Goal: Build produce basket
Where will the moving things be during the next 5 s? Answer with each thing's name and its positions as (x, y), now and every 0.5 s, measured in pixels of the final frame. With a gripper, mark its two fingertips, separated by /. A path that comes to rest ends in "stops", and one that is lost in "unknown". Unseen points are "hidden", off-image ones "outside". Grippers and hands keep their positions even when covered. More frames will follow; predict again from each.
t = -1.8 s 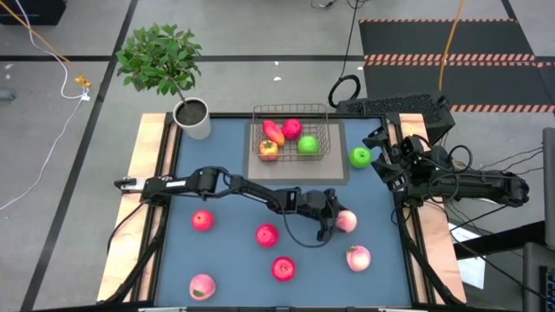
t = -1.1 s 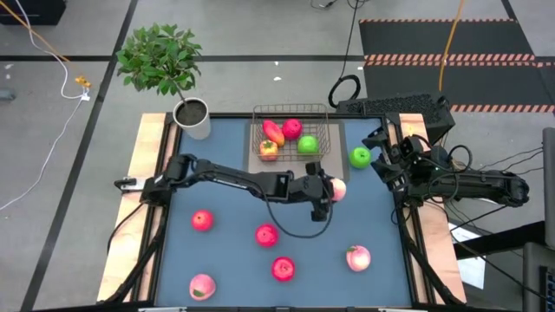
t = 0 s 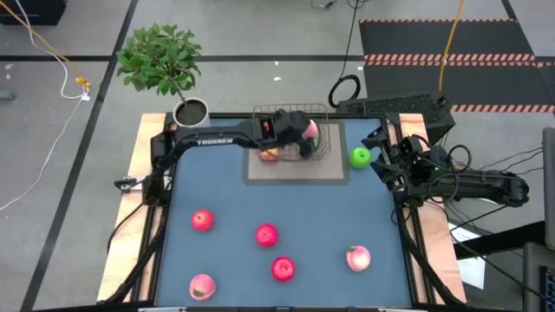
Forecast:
pink peach: (307, 130) (295, 133) (289, 141) (288, 146) (287, 149) hidden hidden (287, 149) stops
robot's left gripper: (301, 122)/(314, 136) (288, 125)/(301, 137) (283, 134)/(296, 147) (283, 134)/(295, 148) (296, 124)/(307, 141) (320, 146)/(325, 169) (348, 146)/(353, 167) (361, 206)/(351, 228) (357, 186)/(354, 210) (354, 152)/(357, 174) (353, 202)/(345, 224)

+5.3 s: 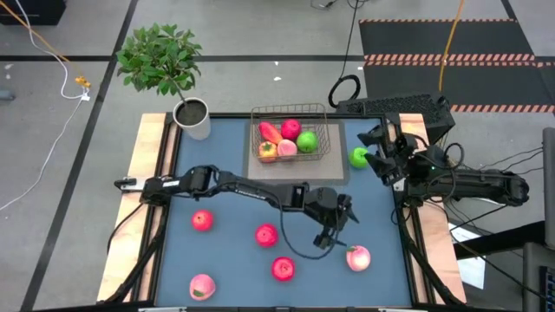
pink peach: (358, 258) (358, 258) (358, 258) (358, 259) (359, 261) (360, 262) (361, 261) (359, 254) (357, 234) hidden hidden
robot's left gripper: (359, 224)/(348, 247) (365, 243)/(359, 268) (359, 244)/(358, 269) (356, 247)/(357, 271) (355, 248)/(355, 272) (361, 244)/(361, 269) (364, 252)/(362, 276) (364, 250)/(363, 270) (359, 227)/(361, 247) (345, 188)/(350, 208) (310, 130)/(322, 145)
robot's right gripper: (365, 155)/(357, 136) (352, 195)/(342, 176) (334, 210)/(331, 187) (332, 206)/(331, 183) (332, 206)/(331, 183) (332, 206)/(331, 183) (333, 205)/(332, 182) (333, 205)/(332, 182) (338, 214)/(336, 190) (360, 228)/(354, 202) (355, 218)/(354, 193)

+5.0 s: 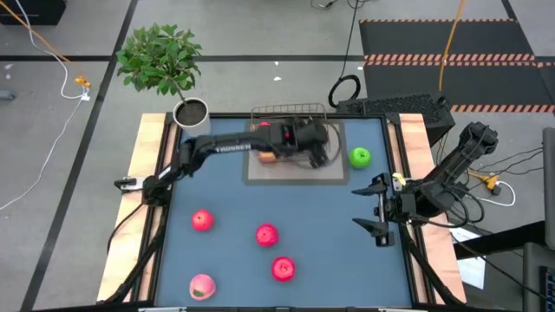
robot's left gripper: (310, 130)/(322, 145) (273, 113)/(288, 124) (266, 116)/(281, 128) (318, 115)/(330, 133) (356, 135)/(364, 156) (358, 138)/(365, 158) (342, 149)/(350, 170) (295, 202)/(299, 216) (272, 223)/(275, 239) (271, 223)/(272, 244) (270, 218)/(272, 243)
robot's right gripper: (355, 218)/(354, 193) (356, 211)/(358, 187) (358, 214)/(359, 189) (357, 210)/(360, 186) (357, 212)/(358, 187) (350, 201)/(353, 177) (347, 196)/(353, 172) (346, 199)/(351, 175) stops

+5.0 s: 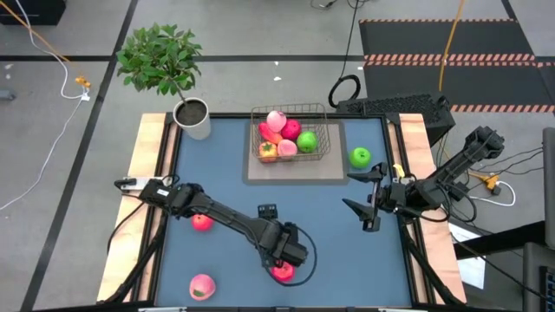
red apple: hidden (268, 228) hidden (270, 227) (273, 206) (288, 165) (309, 123) (309, 117) (310, 119) stops
robot's left gripper: (270, 218)/(272, 243) (262, 217)/(262, 240) (263, 216)/(263, 239) (265, 214)/(268, 236) (265, 207)/(271, 226) (274, 155)/(287, 172) (298, 107)/(315, 118) (301, 115)/(316, 126) (302, 116)/(318, 128) (314, 121)/(327, 138) (306, 224)/(304, 251)

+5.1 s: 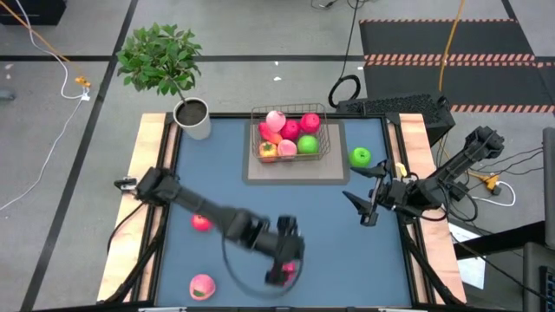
red apple: (283, 269) hidden hidden hidden hidden hidden hidden hidden hidden (265, 133) (265, 133)
robot's left gripper: (303, 240)/(299, 269) (293, 259)/(289, 287) (287, 255)/(285, 281) (284, 256)/(283, 276) (278, 217)/(284, 237) (269, 138)/(282, 154) (255, 109)/(270, 121) (258, 122)/(273, 134) (265, 124)/(279, 138) (272, 136)/(286, 152) (268, 189)/(279, 211)

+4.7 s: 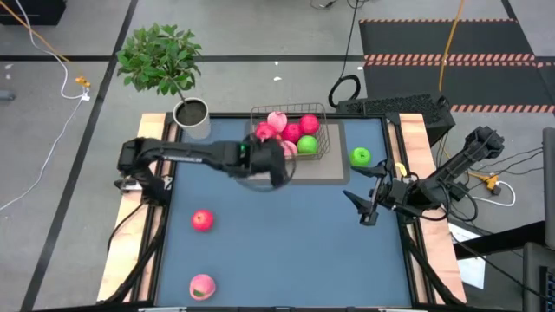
red apple: (202, 220) hidden (202, 220) (201, 219) (217, 207) (236, 192) (274, 132) (289, 130) (290, 131) (292, 133) (297, 135)
robot's left gripper: (271, 147)/(285, 164) (248, 206)/(259, 228) (197, 212)/(214, 227) (192, 212)/(208, 225) (197, 216)/(212, 226) (229, 191)/(242, 203) (269, 130)/(282, 141) (283, 127)/(296, 137) (283, 125)/(296, 136) (285, 121)/(299, 134) (284, 148)/(294, 165)

